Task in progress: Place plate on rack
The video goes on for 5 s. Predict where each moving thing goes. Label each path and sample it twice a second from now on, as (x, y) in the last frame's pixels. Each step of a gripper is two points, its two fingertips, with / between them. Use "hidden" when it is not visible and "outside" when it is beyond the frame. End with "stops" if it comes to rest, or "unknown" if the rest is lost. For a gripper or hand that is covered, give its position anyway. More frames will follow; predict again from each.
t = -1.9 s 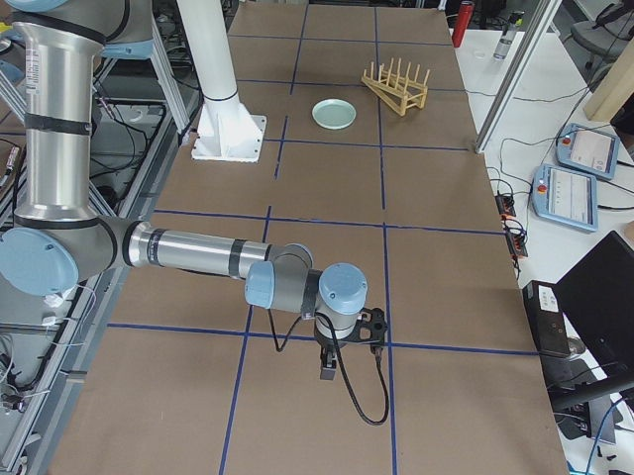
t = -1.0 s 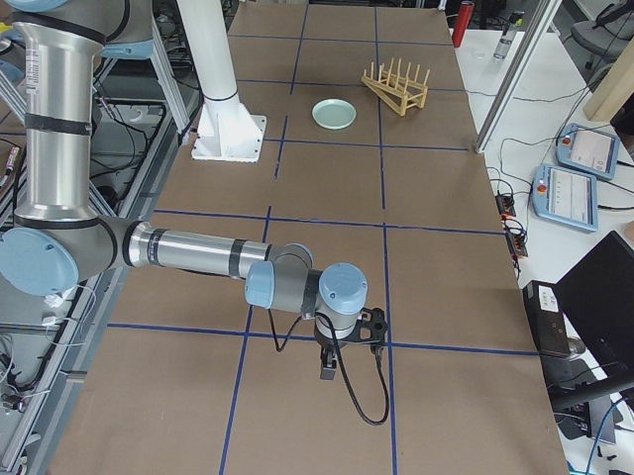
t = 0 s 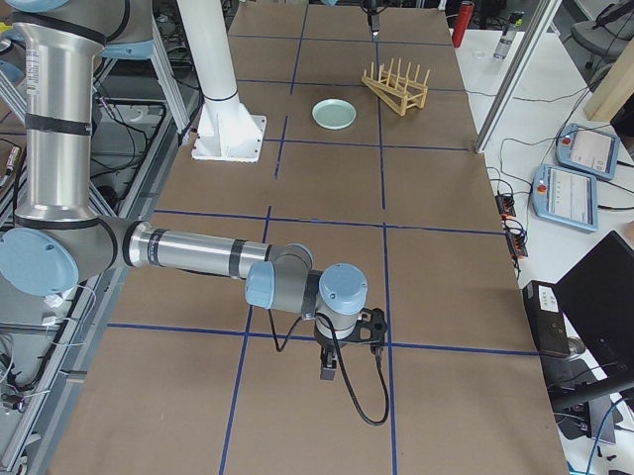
pale green plate: (334, 114) (334, 114) (334, 114) (334, 114) (334, 114) (334, 113) (338, 109) (353, 99) (378, 71) (402, 42) (412, 42)
robot's left gripper: (370, 42)/(373, 49) (358, 77)/(365, 88) (349, 106)/(358, 120) (341, 118)/(348, 133) (341, 127)/(343, 132) (340, 127)/(343, 131) (343, 128)/(343, 128) (358, 113)/(359, 113) (387, 62)/(387, 62) (412, 28)/(412, 27) (430, 23)/(430, 23)

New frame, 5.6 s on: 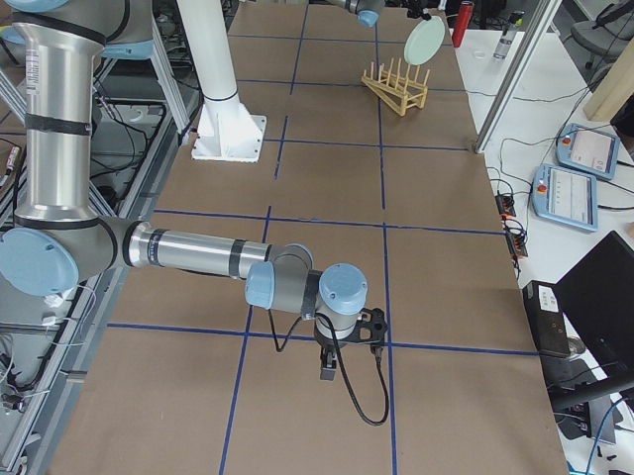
pale green plate: (424, 41) (418, 51) (412, 62) (409, 70) (410, 71) stops
robot's left gripper: (427, 26)/(427, 26) (423, 40)/(423, 39) (412, 53)/(412, 53) (409, 58)/(412, 53) (406, 58)/(415, 45) (393, 58)/(401, 55) (382, 37)/(386, 45) (372, 10)/(370, 20) (356, 6)/(352, 13) outside/(346, 2) outside/(343, 1)

